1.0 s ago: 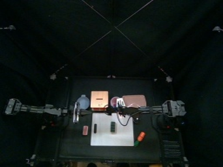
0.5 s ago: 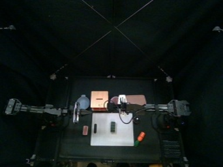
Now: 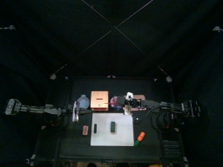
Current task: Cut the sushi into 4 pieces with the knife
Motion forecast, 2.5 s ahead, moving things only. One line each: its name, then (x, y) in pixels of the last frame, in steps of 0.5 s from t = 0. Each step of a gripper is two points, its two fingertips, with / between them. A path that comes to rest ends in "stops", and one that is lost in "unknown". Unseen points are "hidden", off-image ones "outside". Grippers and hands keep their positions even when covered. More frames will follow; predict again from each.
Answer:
red knife: (115, 104) (114, 109) (115, 111) stops
left gripper: (92, 112)/(92, 111) (91, 110)/(90, 106) (96, 113)/(96, 106) (102, 115)/(101, 107) (106, 115)/(105, 108) (107, 114)/(107, 108)
right gripper: (116, 105)/(117, 104) (122, 110)/(123, 108) (124, 112)/(124, 110) stops

